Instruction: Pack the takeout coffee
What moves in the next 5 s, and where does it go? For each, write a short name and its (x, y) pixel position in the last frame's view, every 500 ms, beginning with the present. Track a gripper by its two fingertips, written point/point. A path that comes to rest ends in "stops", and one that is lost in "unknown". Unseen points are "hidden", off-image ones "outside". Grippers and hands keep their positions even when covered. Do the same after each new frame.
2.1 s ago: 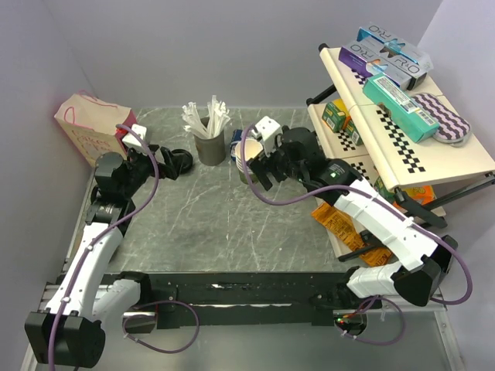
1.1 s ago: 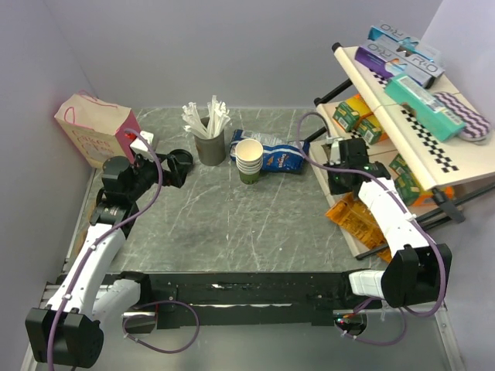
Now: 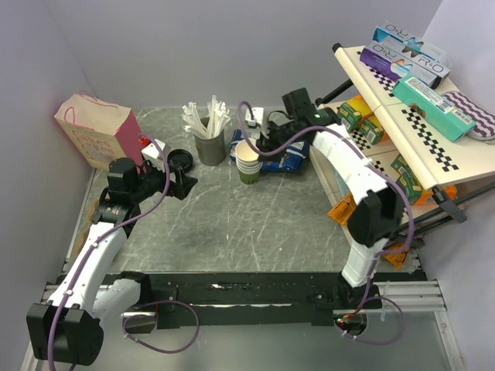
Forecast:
robot's right gripper: (259, 160)/(260, 150) (252, 164)/(251, 154) (251, 164)/(251, 157) (251, 164)/(251, 161) (250, 159)/(250, 159) (249, 153)/(249, 153) (248, 147)/(248, 145) (245, 155)/(247, 145) (245, 155)/(245, 150) (245, 156)/(245, 151) (245, 156)/(245, 156)

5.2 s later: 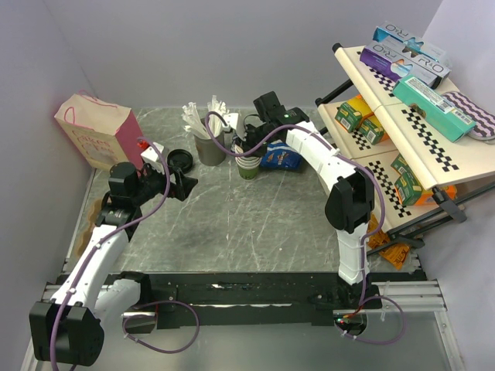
green paper cup: (247, 151) (247, 146) (248, 143) (249, 166) (246, 193) (240, 209) (239, 214) stops
robot's left gripper: (176, 170)/(197, 180) (177, 169)/(197, 179) (179, 171)/(199, 179) (178, 170)/(198, 178) (172, 168)/(194, 175) (168, 174)/(190, 181) (168, 180)/(190, 186) (168, 181)/(190, 187) (166, 160)/(188, 170) (174, 154)/(185, 166) (179, 163)/(182, 173)
robot's right gripper: (245, 156)/(245, 155) (244, 151)/(244, 151) (247, 145)/(247, 145) (244, 136)/(244, 136) (249, 207)/(249, 207) (239, 215)/(239, 215) (238, 220)/(238, 220) (240, 228)/(238, 220) (256, 215)/(254, 203) (278, 190)/(282, 176) (283, 184)/(289, 171)

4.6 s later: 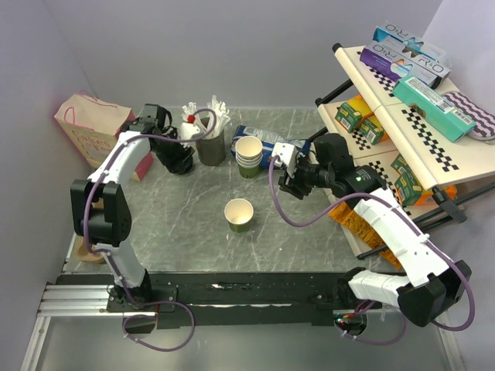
black cup lid: (180, 160) (179, 161) (179, 162) (179, 162) (179, 162) (175, 162) (172, 163) (170, 164) (168, 167) (161, 183) (162, 195)
robot's left gripper: (176, 160)/(184, 171) (178, 165)/(181, 173) (176, 165)/(179, 173) (176, 162)/(179, 169) (177, 164)/(179, 170) (178, 166)/(178, 168) (177, 169)/(177, 169) (175, 162)/(175, 162) (172, 170)/(172, 170) (165, 192)/(165, 193) (169, 194)/(169, 194)

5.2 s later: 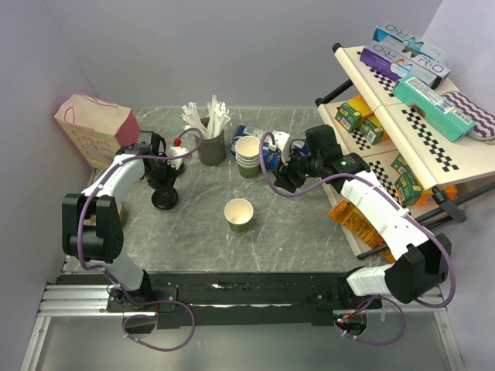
robot's left gripper: (171, 194)/(172, 194) (172, 200)/(177, 203) (175, 202)/(178, 204) (175, 202)/(176, 203) (175, 201)/(177, 203) (174, 198)/(177, 200) (174, 193)/(177, 194) (172, 192)/(175, 193) (173, 195)/(174, 196) (173, 197)/(174, 197) (171, 194)/(171, 194)

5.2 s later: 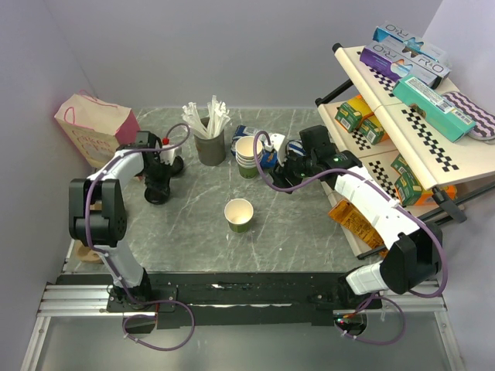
black cup lid: (157, 194) (173, 190) (177, 190) (206, 184) (228, 191) (241, 199) (243, 203) (242, 205) (243, 208) stops
robot's left gripper: (169, 194)/(169, 194) (167, 176)/(167, 176) (166, 162)/(166, 162) (206, 177)/(206, 177) (230, 196)/(230, 196) (238, 202)/(238, 202) (241, 204)/(241, 204) (238, 203)/(238, 203) (234, 206)/(235, 206) (228, 198)/(232, 202) (206, 191)/(214, 197)
robot's right gripper: (273, 186)/(278, 173) (272, 184)/(277, 171) (270, 184)/(275, 171) (265, 179)/(272, 164) (259, 191)/(267, 180) (255, 198)/(265, 185) (254, 201)/(265, 189) (251, 202)/(262, 190) (247, 201)/(259, 190) (256, 203)/(262, 185) (260, 226)/(254, 215)

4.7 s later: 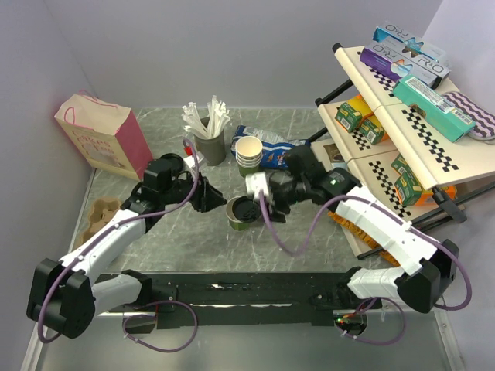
black cup lid: (246, 209) (245, 208) (245, 208) (245, 207) (245, 204) (242, 202) (238, 200) (240, 201) (242, 206) (242, 208) (238, 209)
robot's left gripper: (221, 195)/(226, 201) (198, 186)/(207, 191) (196, 185)/(205, 190) (196, 184)/(205, 188) (197, 185)/(205, 189) (193, 179)/(205, 191) (210, 190)/(220, 205) (220, 193)/(228, 209) (228, 194)/(236, 211) stops
robot's right gripper: (258, 219)/(254, 200) (261, 223)/(255, 212) (259, 221)/(252, 211) (257, 220)/(254, 216) (254, 211)/(254, 211) (242, 178)/(242, 178) (240, 193)/(240, 193) (242, 194)/(242, 194) (243, 199)/(243, 199) stops

